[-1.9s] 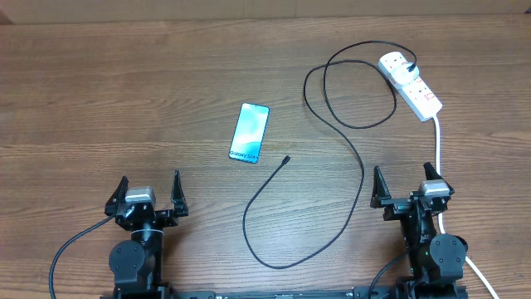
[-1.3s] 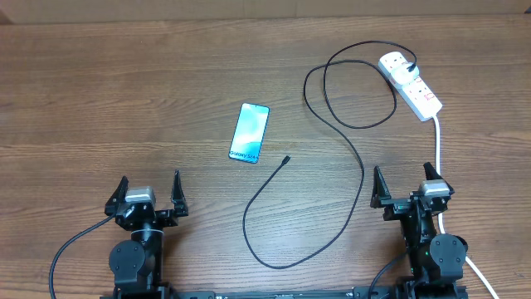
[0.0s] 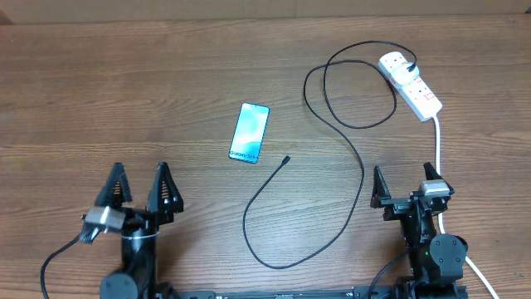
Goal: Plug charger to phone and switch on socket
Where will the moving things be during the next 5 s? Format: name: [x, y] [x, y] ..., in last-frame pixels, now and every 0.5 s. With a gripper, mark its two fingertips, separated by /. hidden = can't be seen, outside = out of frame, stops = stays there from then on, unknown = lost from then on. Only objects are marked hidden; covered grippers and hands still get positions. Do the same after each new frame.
robot's left gripper: [120, 163]/[161, 164] [89, 157]/[144, 165] [118, 120]/[174, 122] [159, 108]/[212, 106] [214, 110]/[256, 115] [227, 120]/[265, 125] [228, 117]/[265, 120] [233, 125]/[269, 130] [233, 126]/[268, 131] [230, 130]/[266, 135] [231, 130]/[265, 135]

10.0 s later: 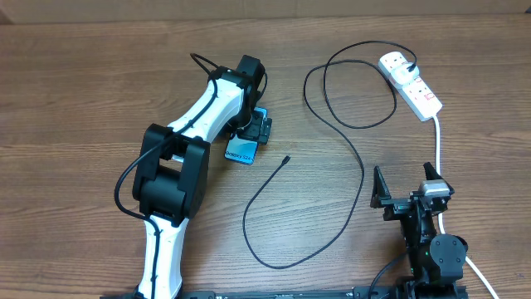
Galaxy phone with blue screen: [246, 135] [246, 135] [247, 135] [247, 137] [253, 140] [267, 138] [275, 123] [278, 100] [280, 91] stops
robot's left gripper: [227, 135]/[262, 142] [230, 136]/[261, 142] [234, 137]/[261, 142] [234, 139]/[259, 144] [239, 148]/[263, 150] [257, 145]/[281, 142] [268, 127]/[283, 113] [277, 107]/[281, 86] stops
robot's right gripper: [378, 169]/[424, 164] [378, 169]/[424, 164] [378, 169]/[424, 164] [378, 169]/[424, 164] [378, 169]/[424, 164] [378, 169]/[424, 164] [378, 169]/[424, 164] [378, 169]/[424, 163] [342, 222]/[369, 177] [352, 174]/[373, 148] [301, 158]/[339, 153]

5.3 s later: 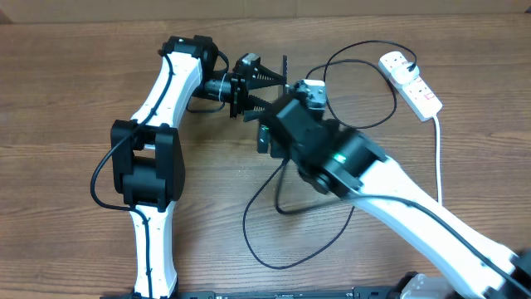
Galaxy phone with blue screen: [284, 92] [285, 95] [285, 97] [285, 98] [285, 98] [285, 98] [285, 97] [295, 94] [308, 90] hidden hidden
robot's left gripper: [281, 105]/[283, 83] [282, 107]/[285, 83] [282, 107]/[285, 83] [282, 108]/[285, 83] [282, 108]/[285, 83] [282, 108]/[285, 82] [282, 107]/[285, 82] [281, 106]/[284, 80] [279, 99]/[283, 72] [278, 97]/[281, 70] [279, 92]/[281, 75]
robot's right gripper: [269, 128]/[316, 129] [279, 103]/[311, 110] [275, 108]/[304, 111] [276, 106]/[294, 107] [278, 107]/[290, 108] [279, 105]/[289, 105] [283, 104]/[287, 104] [286, 103]/[286, 103] [305, 96]/[305, 96] [301, 98]/[301, 98] [294, 102]/[294, 102]

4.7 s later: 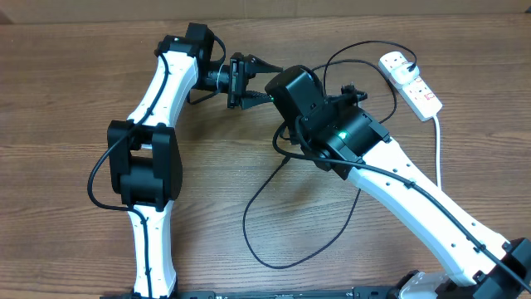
Galaxy phone with blue screen: hidden hidden hidden [295, 101] [294, 97] [280, 85] [228, 73] [184, 69] [178, 78] stops
robot's left gripper: [279, 94]/[281, 72] [282, 93]/[283, 75] [285, 92]/[287, 80] [285, 91]/[287, 81] [286, 86]/[286, 86] [284, 78]/[284, 78] [244, 87]/[244, 87] [176, 59]/[176, 59] [172, 67]/[172, 67] stops
robot's right gripper: [297, 100]/[297, 100] [294, 102]/[294, 102] [291, 103]/[291, 103] [289, 103]/[289, 103] [288, 99]/[288, 103] [278, 84]/[291, 114] [318, 105]/[355, 122] [284, 136]/[314, 148] [279, 167]/[294, 173] stops

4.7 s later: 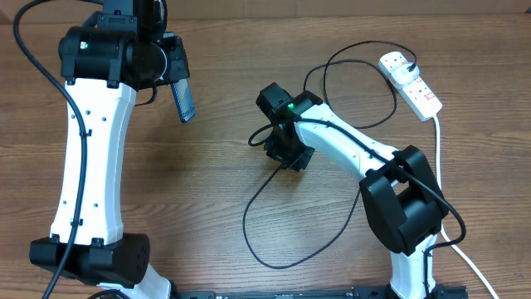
Galaxy phone with blue screen: [179, 78] [180, 78] [180, 78] [188, 74] [212, 57] [207, 44] [212, 54] [236, 68] [234, 71] stops
robot's left gripper: [174, 67]/[174, 67] [174, 67]/[174, 67] [175, 67]/[175, 67] [186, 65]/[186, 65] [202, 40]/[202, 40] [203, 31]/[203, 31] [210, 42]/[210, 42] [233, 55]/[233, 55] stops
robot's right gripper: [279, 159]/[292, 165] [279, 166]/[291, 171] [281, 166]/[287, 169] [279, 164]/[279, 164] [269, 133]/[269, 133] [248, 146]/[248, 146] [245, 145]/[245, 145] [244, 153]/[244, 153] [251, 145]/[251, 145] stops

